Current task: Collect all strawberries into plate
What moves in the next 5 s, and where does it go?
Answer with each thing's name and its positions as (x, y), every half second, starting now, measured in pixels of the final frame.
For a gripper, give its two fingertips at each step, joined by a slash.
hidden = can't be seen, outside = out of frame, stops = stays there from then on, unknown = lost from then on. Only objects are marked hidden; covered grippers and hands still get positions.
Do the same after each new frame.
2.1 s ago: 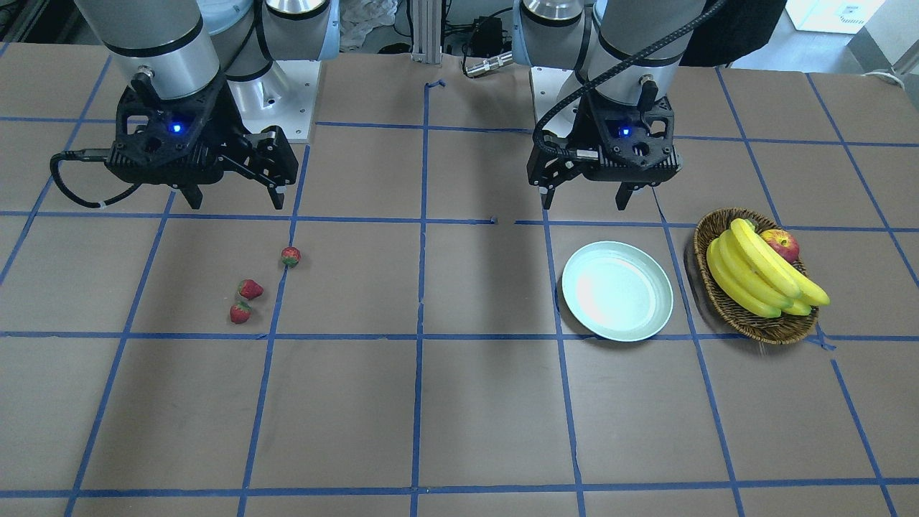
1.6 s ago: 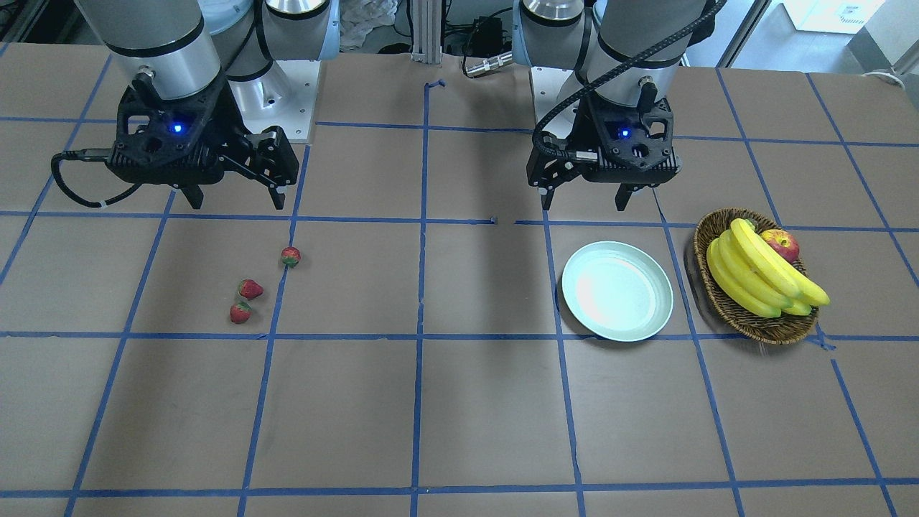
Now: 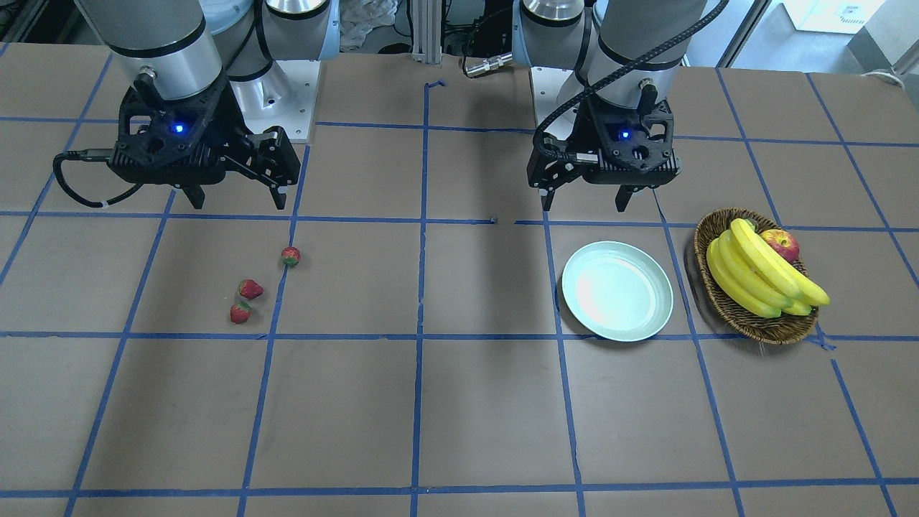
red strawberry: (290, 257) (290, 257) (290, 257) (290, 257) (290, 257) (291, 257) (292, 257) (293, 257) (331, 267) (373, 278) (415, 289)
robot's right gripper: (280, 204)/(205, 203) (284, 207)/(212, 206) (303, 216)/(242, 215) (314, 236)/(260, 235) (320, 247)/(271, 246) (320, 249)/(274, 247) (318, 251)/(274, 250) (312, 253)/(276, 251) (302, 255)/(285, 254) (316, 270)/(299, 269) (409, 287)/(391, 286)

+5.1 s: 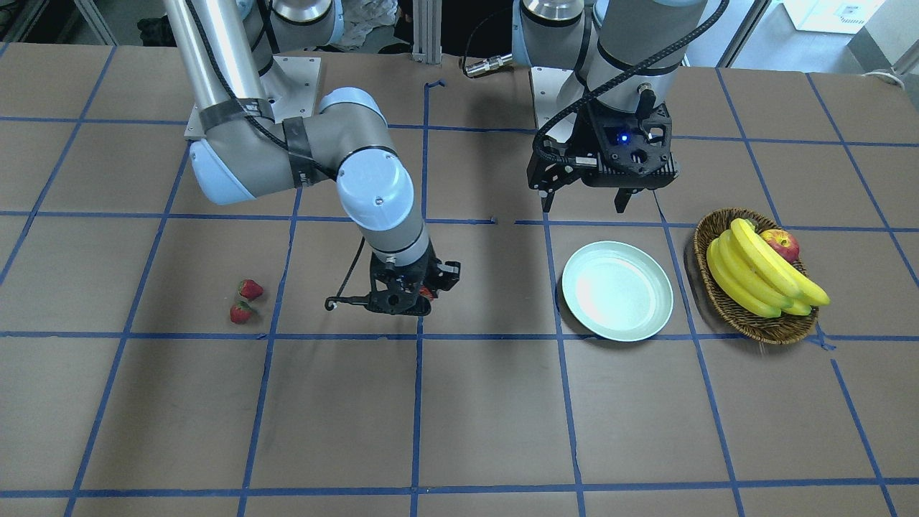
red strawberry: (424, 292) (442, 293) (455, 295) stops
red strawberry: (240, 312) (240, 312) (240, 312) (240, 312) (240, 312) (240, 312) (240, 312) (240, 312) (237, 313) (233, 314) (291, 306)
robot's right gripper: (429, 291)/(412, 290) (466, 292)/(449, 291) (472, 285)/(439, 282) (449, 286)/(400, 278) (351, 299)/(298, 286) (259, 302)/(202, 296) (254, 310)/(201, 308) (266, 310)/(221, 310) (260, 311)/(222, 311) (246, 314)/(227, 313) (251, 331)/(232, 328)

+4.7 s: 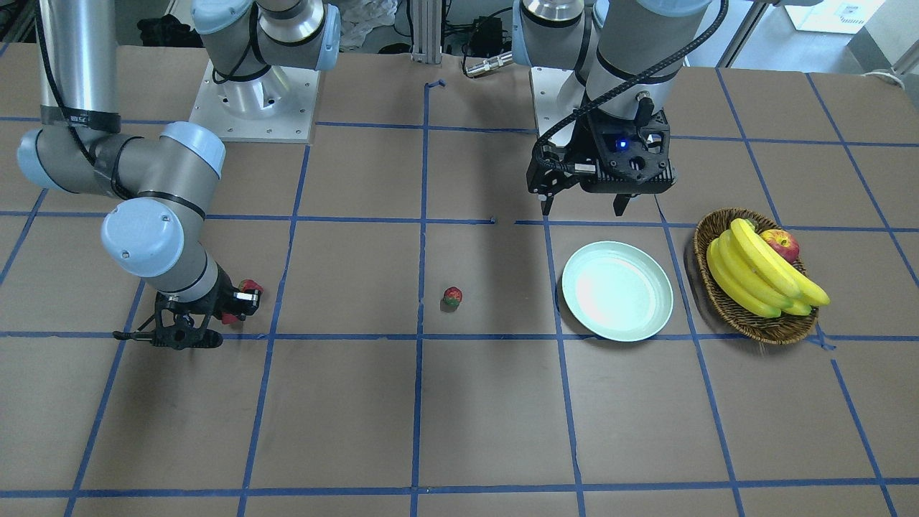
red strawberry: (231, 314) (325, 301) (418, 287) (442, 275) (465, 263) (472, 260) stops
robot's right gripper: (243, 316)/(224, 315) (284, 333)/(265, 330) (429, 289)/(411, 287) (489, 252)/(472, 251) (485, 258)/(468, 256) (490, 258)/(443, 253) (414, 264)/(365, 250) (332, 278)/(280, 267) (262, 281)/(209, 278) (270, 292)/(220, 293) (268, 288)/(229, 290)

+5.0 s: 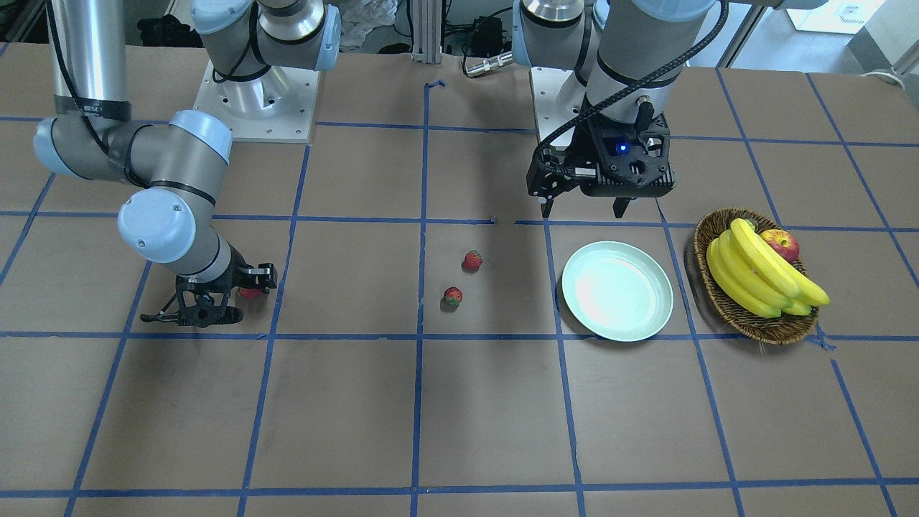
red strawberry: (250, 289) (244, 294) (314, 295) (404, 271) (446, 260) stops
robot's left gripper: (614, 215)/(548, 215) (614, 215)/(548, 215) (614, 215)/(548, 215) (617, 214)/(550, 215) (618, 213)/(551, 214) (618, 213)/(552, 214) (618, 214)/(552, 214) (613, 215)/(548, 216) (613, 216)/(548, 217) (624, 199)/(556, 201) (619, 182)/(552, 185)
robot's right gripper: (269, 289)/(227, 291) (259, 292)/(237, 292) (320, 300)/(297, 299) (435, 265)/(413, 264) (459, 257)/(439, 257) (468, 258)/(423, 256) (412, 267)/(361, 257) (315, 248)/(255, 238) (261, 190)/(189, 180) (258, 190)/(181, 181) (293, 205)/(219, 198)

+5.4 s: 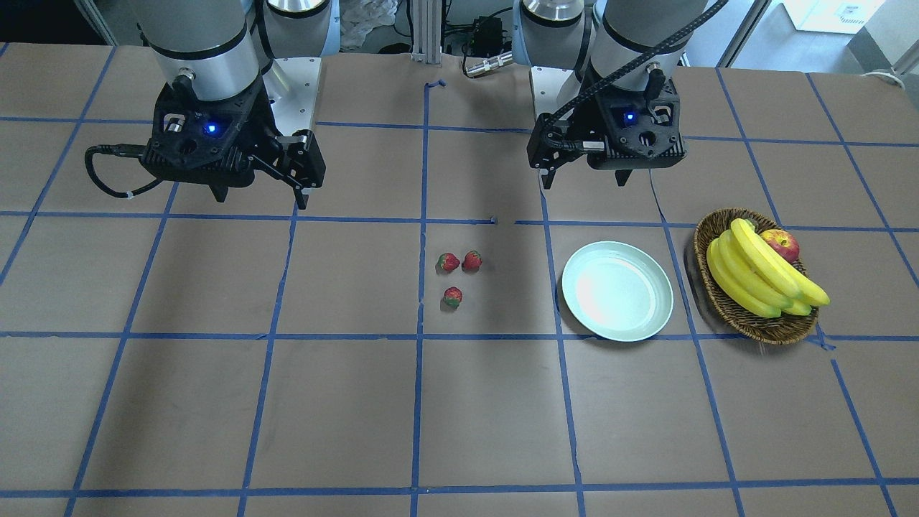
robot's left gripper: (616, 183)/(549, 186) (616, 183)/(549, 187) (616, 184)/(549, 187) (608, 192)/(543, 196) (556, 236)/(499, 240) (526, 267)/(477, 272) (505, 273)/(459, 280) (501, 260)/(457, 268) stops

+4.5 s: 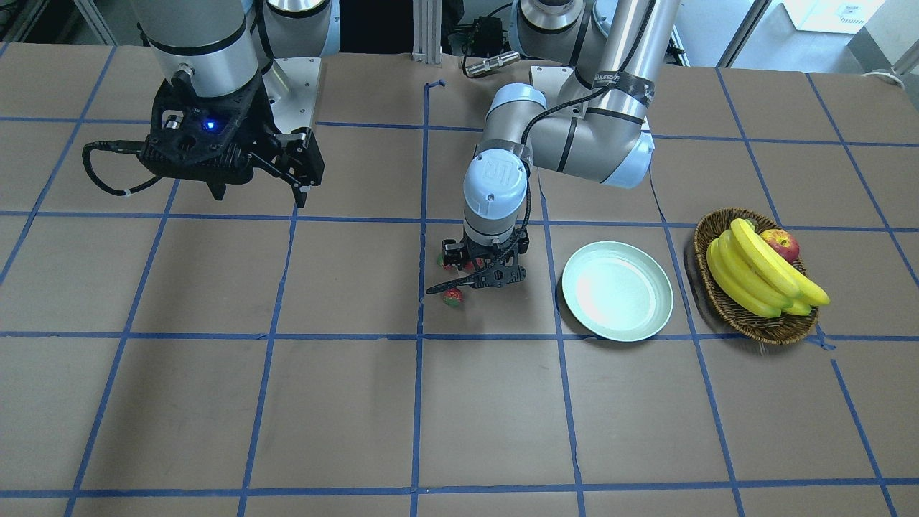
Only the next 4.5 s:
red strawberry: (472, 261) (475, 262) (477, 263) (497, 263) (581, 273) (619, 273) (622, 269) stops
robot's left gripper: (504, 259)/(462, 267) (502, 259)/(463, 265) (490, 262)/(474, 265) (507, 266)/(490, 268) (590, 272)/(572, 273) (631, 276)/(614, 276) (636, 278)/(592, 281) (567, 301)/(518, 309) (490, 311)/(444, 318) (473, 304)/(430, 309)

